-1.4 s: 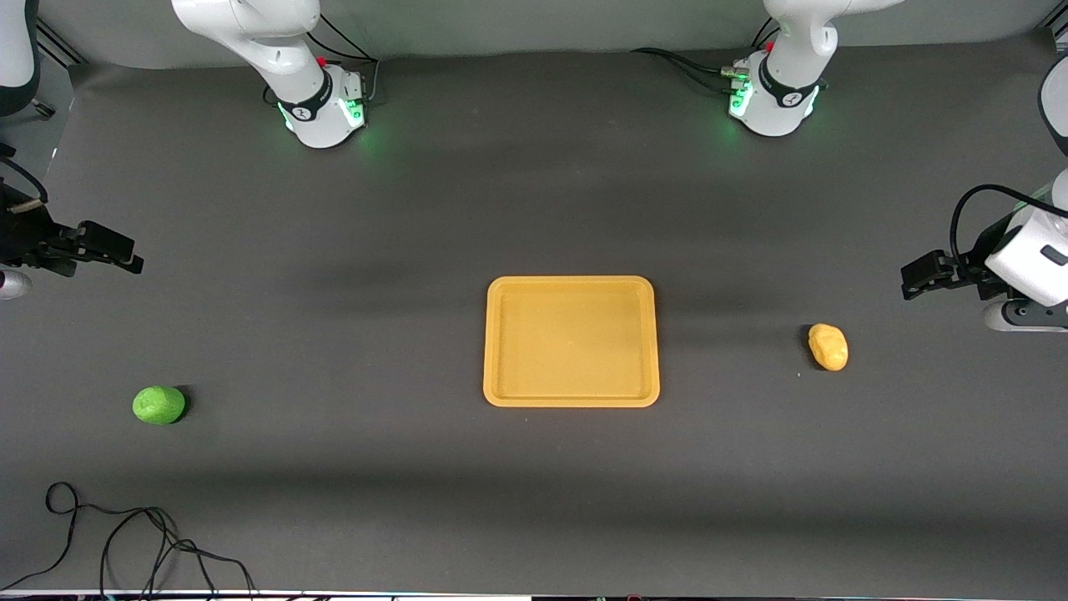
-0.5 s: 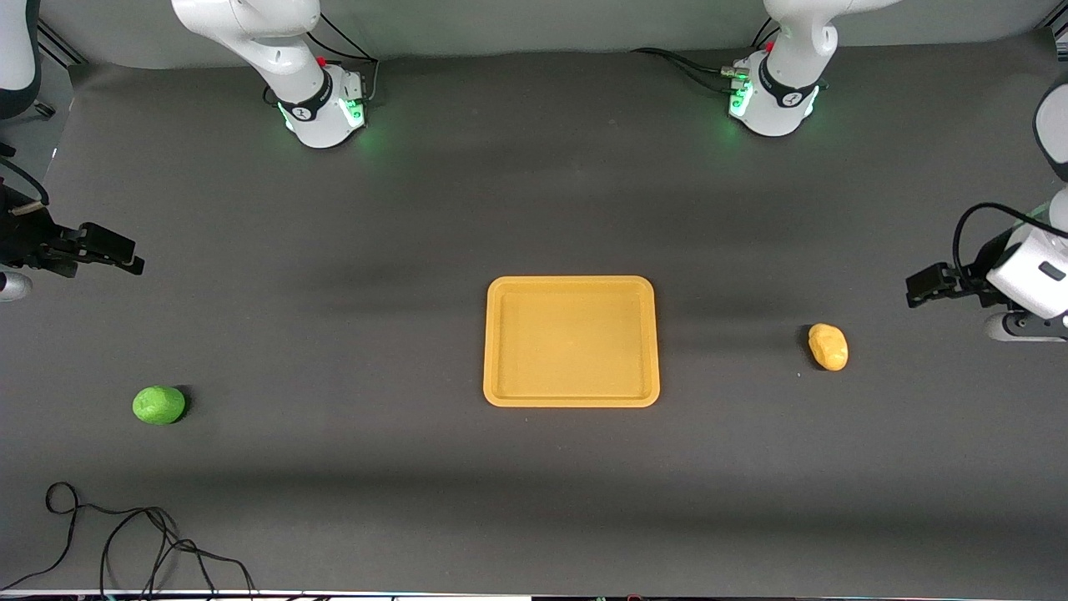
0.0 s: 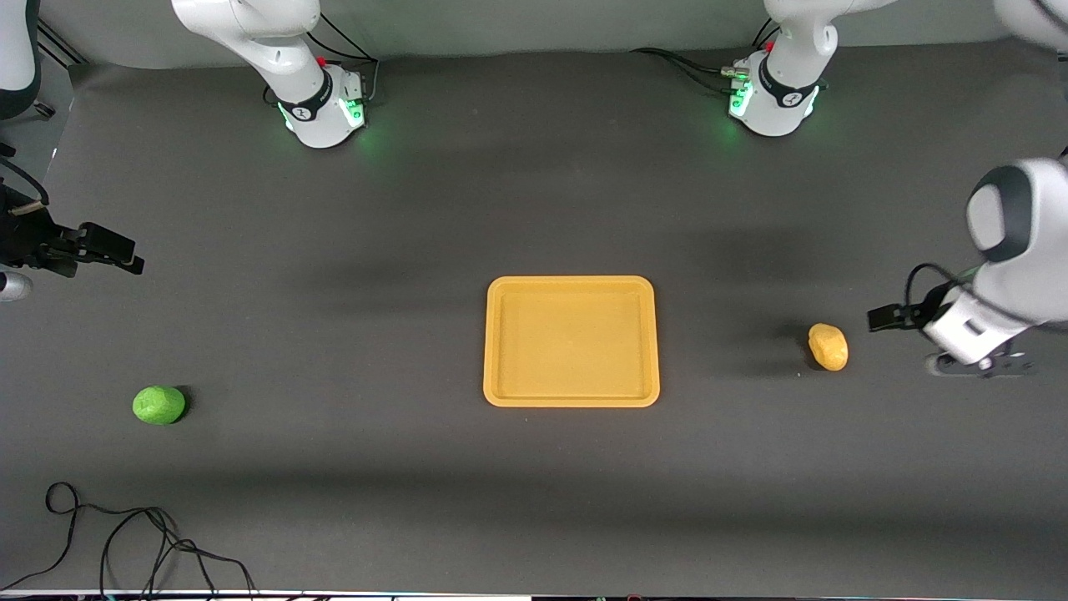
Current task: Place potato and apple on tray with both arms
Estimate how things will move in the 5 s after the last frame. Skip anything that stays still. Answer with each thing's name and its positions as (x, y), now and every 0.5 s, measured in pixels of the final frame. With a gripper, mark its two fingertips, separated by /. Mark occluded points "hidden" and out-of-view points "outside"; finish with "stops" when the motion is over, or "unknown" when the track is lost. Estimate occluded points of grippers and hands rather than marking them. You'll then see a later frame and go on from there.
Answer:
yellow potato: (828, 347) (828, 347) (828, 347) (828, 347) hidden hidden hidden hidden hidden (629, 334) (629, 334)
green apple: (158, 404) (158, 404) (158, 404) (158, 404) (158, 404) (158, 404) (158, 404) (158, 404) (159, 404) (161, 404) (119, 390)
robot's left gripper: (873, 326)/(928, 326) (834, 343)/(882, 344) (820, 342)/(866, 342) (810, 339)/(844, 338) (816, 351)/(845, 348) (673, 329)/(703, 326) (631, 331)/(659, 327) (613, 325)/(640, 321) (611, 327)/(644, 322) (622, 342)/(668, 333) (769, 348)/(827, 334)
robot's right gripper: (76, 270)/(138, 268) (74, 270)/(136, 268) (74, 271)/(137, 269) (74, 271)/(137, 269) (73, 273)/(136, 272) (5, 282)/(70, 281) outside/(9, 325) (32, 385)/(86, 380) (106, 414)/(151, 412) (134, 410)/(176, 409) (144, 409)/(179, 408)

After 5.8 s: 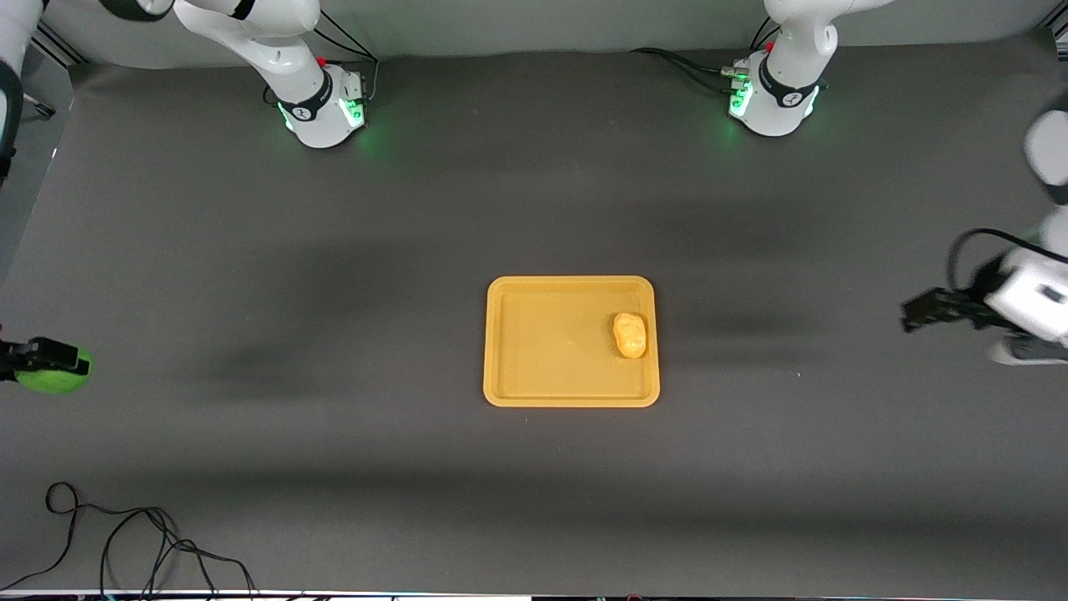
green apple: (53, 369) (197, 352) (417, 314) (503, 319) (558, 334) (567, 341) stops
robot's left gripper: (909, 326)/(972, 324) (881, 303)/(945, 301) (880, 302)/(944, 300) (867, 301)/(926, 299) (890, 302)/(955, 300) (896, 296)/(961, 295) stops
robot's right gripper: (37, 378)/(83, 370) (170, 357)/(218, 355) (393, 311)/(441, 317) (543, 292)/(586, 295) (552, 338)/(588, 339) (544, 345)/(579, 346) (544, 345)/(589, 347) (506, 299)/(563, 303) (353, 279)/(415, 288) (205, 266)/(265, 273) (109, 265)/(167, 268)

